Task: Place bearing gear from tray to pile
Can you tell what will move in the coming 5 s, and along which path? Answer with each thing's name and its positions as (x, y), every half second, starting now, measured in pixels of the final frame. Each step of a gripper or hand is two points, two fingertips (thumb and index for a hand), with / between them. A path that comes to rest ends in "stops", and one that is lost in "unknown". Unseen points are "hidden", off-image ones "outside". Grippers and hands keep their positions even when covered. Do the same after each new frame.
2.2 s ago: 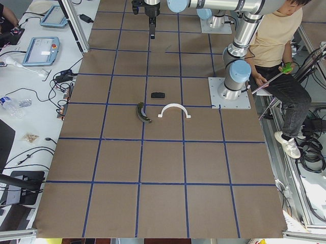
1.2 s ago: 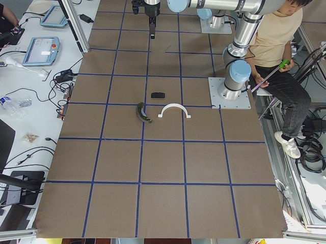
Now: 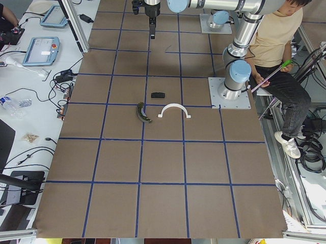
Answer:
small black bearing gear: hidden hidden hidden (156, 59) (156, 59) (155, 60) (155, 60) (155, 60) (155, 60) (155, 60) (155, 68)
hand on the left: (264, 80)/(269, 83) (265, 80)/(270, 83) (266, 81)/(271, 83) (267, 81)/(272, 83) (277, 61)/(285, 62) (286, 42)/(296, 43) (289, 38)/(298, 40) (293, 33)/(301, 37) stops
robot's left gripper: (153, 39)/(153, 28) (153, 39)/(153, 28) (153, 40)/(153, 29) (152, 41)/(153, 30) (153, 45)/(153, 34) (150, 48)/(151, 38) (155, 54)/(156, 45) (158, 63)/(159, 54) (156, 62)/(157, 55) (156, 60)/(156, 58) (153, 61)/(153, 58)
robot's right gripper: (143, 1)/outside (147, 30)/(148, 28) (155, 50)/(155, 48) (159, 54)/(160, 49) (155, 49)/(154, 41) (147, 34)/(144, 26) (145, 28)/(142, 19) (142, 22)/(141, 15) (144, 6)/outside outside outside

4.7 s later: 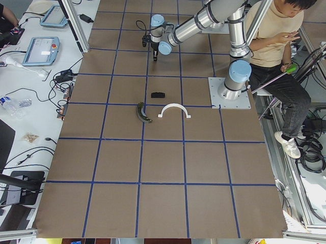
small black bearing gear: (155, 60) (154, 71) (154, 83) (154, 93) (157, 97) (161, 101) stops
hand on the left: (295, 32)/(299, 37) (295, 32)/(299, 36) (295, 32)/(298, 35) (294, 31)/(298, 34) (292, 31)/(297, 33) (290, 30)/(297, 32) (290, 29)/(297, 31) (291, 29)/(296, 30) (291, 28)/(296, 30) (292, 29)/(296, 31) (292, 29)/(297, 32)
robot's left gripper: (156, 60)/(156, 58) (152, 63)/(152, 61) (150, 79)/(151, 77) (155, 96)/(156, 94) (162, 102)/(163, 99) (160, 103)/(162, 98) (155, 100)/(159, 89) (149, 72)/(153, 62) (152, 39)/(154, 30) (151, 34)/(153, 24) (151, 34)/(153, 24)

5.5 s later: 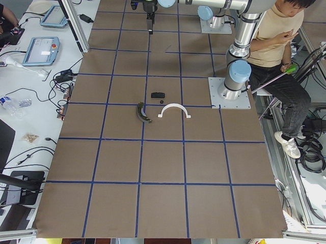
small black bearing gear: hidden hidden hidden hidden hidden hidden hidden (159, 40) (160, 46) (162, 52) (164, 56)
hand on the left: (292, 30)/(297, 34) (289, 32)/(297, 32) (289, 33)/(296, 33) (290, 34)/(295, 34) (290, 34)/(294, 34) (288, 33)/(292, 32) (287, 32)/(291, 31) (287, 32)/(291, 30) (287, 34)/(291, 32) (288, 35)/(291, 34) (287, 39)/(290, 39)
robot's left gripper: (151, 34)/(153, 25) (151, 34)/(153, 24) (151, 34)/(153, 24) (151, 34)/(153, 25) (151, 35)/(153, 25) (151, 35)/(152, 25) (151, 35)/(152, 25) (151, 35)/(153, 25) (151, 35)/(153, 25) (152, 35)/(153, 25) (156, 42)/(157, 32)
robot's right gripper: outside outside outside outside outside (155, 6)/(154, 4) (155, 22)/(154, 20) (160, 43)/(159, 41) (163, 52)/(163, 50) (157, 47)/(155, 40) (148, 25)/(147, 18)

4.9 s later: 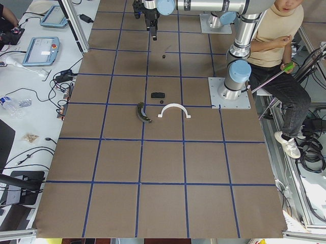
small black bearing gear: (164, 56) (164, 56) (164, 56) (164, 56) (164, 56) (164, 56) (164, 56) (161, 64) (157, 74) (152, 84) (152, 91)
hand on the left: (288, 37)/(291, 36) (281, 53)/(284, 54) (275, 69)/(276, 72) (269, 78)/(269, 82) (268, 79)/(267, 84) (268, 77)/(268, 83) (268, 75)/(268, 82) stops
robot's left gripper: (155, 41)/(156, 31) (159, 50)/(159, 41) (165, 56)/(165, 48) (168, 58)/(167, 50) (166, 59)/(166, 51) (165, 60)/(165, 52) (164, 57)/(164, 55) (162, 56)/(162, 54) (159, 64)/(159, 62) (154, 86)/(154, 84) (152, 97)/(152, 94)
robot's right gripper: (148, 29)/(147, 22) (147, 6)/outside outside outside outside outside stops

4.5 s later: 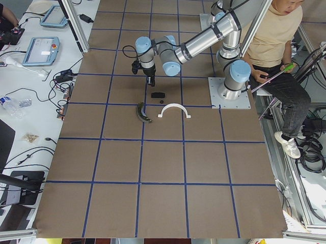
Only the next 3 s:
small black bearing gear: (152, 85) (152, 92) (152, 99) (152, 102) stops
robot's left gripper: (154, 87)/(154, 84) (152, 97)/(152, 95) (152, 102)/(152, 99) (152, 105)/(153, 98) (149, 94)/(150, 83) (149, 53)/(149, 42) (154, 40)/(155, 30)

